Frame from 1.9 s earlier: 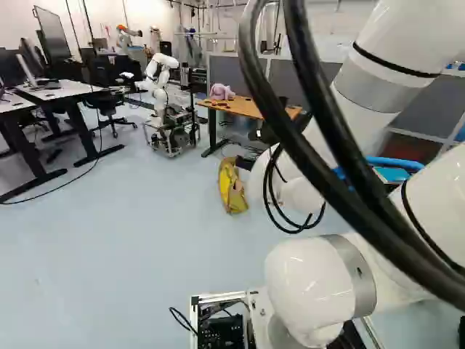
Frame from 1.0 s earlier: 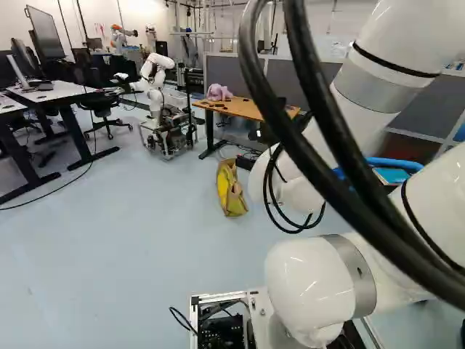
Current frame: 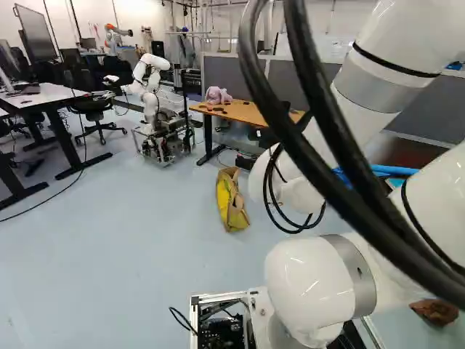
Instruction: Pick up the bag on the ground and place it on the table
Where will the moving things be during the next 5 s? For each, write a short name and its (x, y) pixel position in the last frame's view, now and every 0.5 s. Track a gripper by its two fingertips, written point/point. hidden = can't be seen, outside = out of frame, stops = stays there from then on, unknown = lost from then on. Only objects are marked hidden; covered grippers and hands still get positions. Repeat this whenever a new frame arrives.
yellow and brown shopping bag: (232, 200) (232, 207) (232, 214) (232, 220) (233, 227) (234, 233) stops
robot's right gripper: (241, 158)/(273, 157) (241, 158)/(273, 157) (241, 158)/(273, 157) (241, 158)/(273, 157) (241, 158)/(273, 157) (241, 158)/(273, 157) (241, 157)/(272, 156) (240, 157)/(270, 157) (240, 162)/(269, 163) (240, 171)/(268, 173) (235, 180)/(263, 183)

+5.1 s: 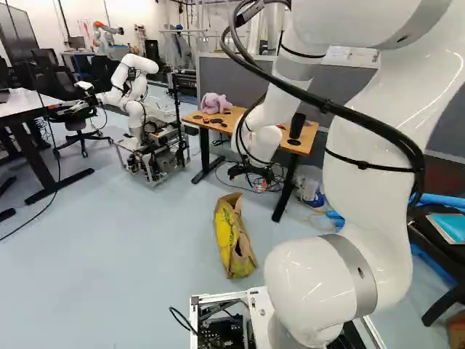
robot's right gripper: (235, 182)/(262, 186) (233, 184)/(259, 188) (232, 185)/(257, 189) (231, 191)/(256, 192) (231, 198)/(254, 194) (231, 205)/(253, 198) (231, 209)/(252, 203) (231, 214)/(252, 207) (229, 218)/(250, 212) (229, 223)/(249, 216) (229, 227)/(249, 220)

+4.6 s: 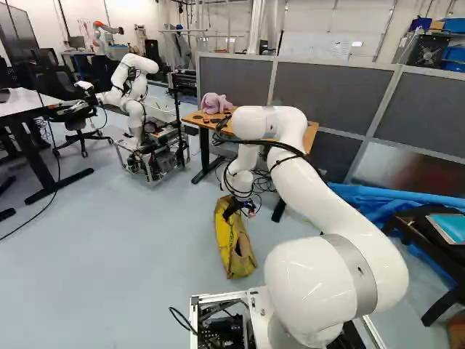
yellow and brown shopping bag: (234, 236) (234, 236) (234, 236) (234, 236) (234, 236) (235, 240) (235, 238) (235, 234) (236, 230) (237, 226) (237, 221)
robot's right gripper: (229, 223)/(249, 217) (229, 227)/(249, 221) (228, 231)/(248, 225) (228, 235)/(247, 228) (228, 238)/(247, 231) (234, 237)/(241, 235) (237, 234)/(238, 233) (237, 230)/(239, 229) (238, 226)/(239, 226) (238, 222)/(240, 222) (239, 218)/(240, 217)

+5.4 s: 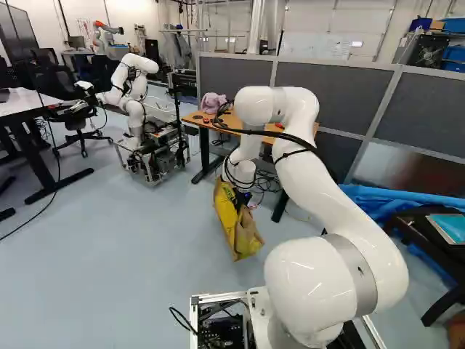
yellow and brown shopping bag: (237, 217) (237, 212) (237, 206) (237, 201) (237, 197) (237, 191) (237, 188) (237, 183) (237, 179) (237, 175) (237, 170)
robot's right gripper: (239, 214)/(240, 214) (239, 208)/(240, 208) (239, 203)/(241, 202) (239, 198)/(240, 198) (239, 193)/(240, 193) (239, 188)/(241, 187) (239, 184)/(241, 184) (239, 180)/(240, 180) (239, 176)/(240, 175) (239, 171)/(240, 171) (239, 166)/(241, 166)

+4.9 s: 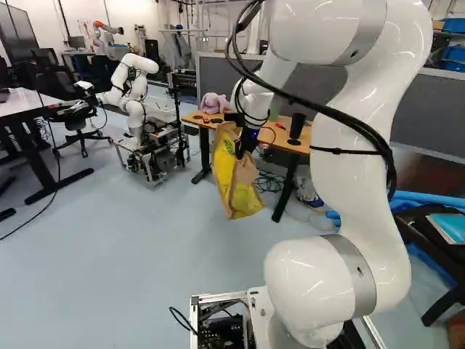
yellow and brown shopping bag: (237, 171) (237, 166) (237, 161) (238, 155) (238, 150) (238, 145) (239, 138) (240, 131) (241, 123) (242, 117) (243, 115)
robot's right gripper: (239, 167)/(241, 167) (239, 162)/(241, 162) (239, 156)/(241, 156) (240, 150)/(241, 150) (240, 144)/(242, 144) (241, 137)/(242, 137) (241, 130)/(243, 130) (242, 123)/(244, 123) (243, 115)/(245, 115) (244, 106)/(246, 106) (245, 105)/(247, 105)

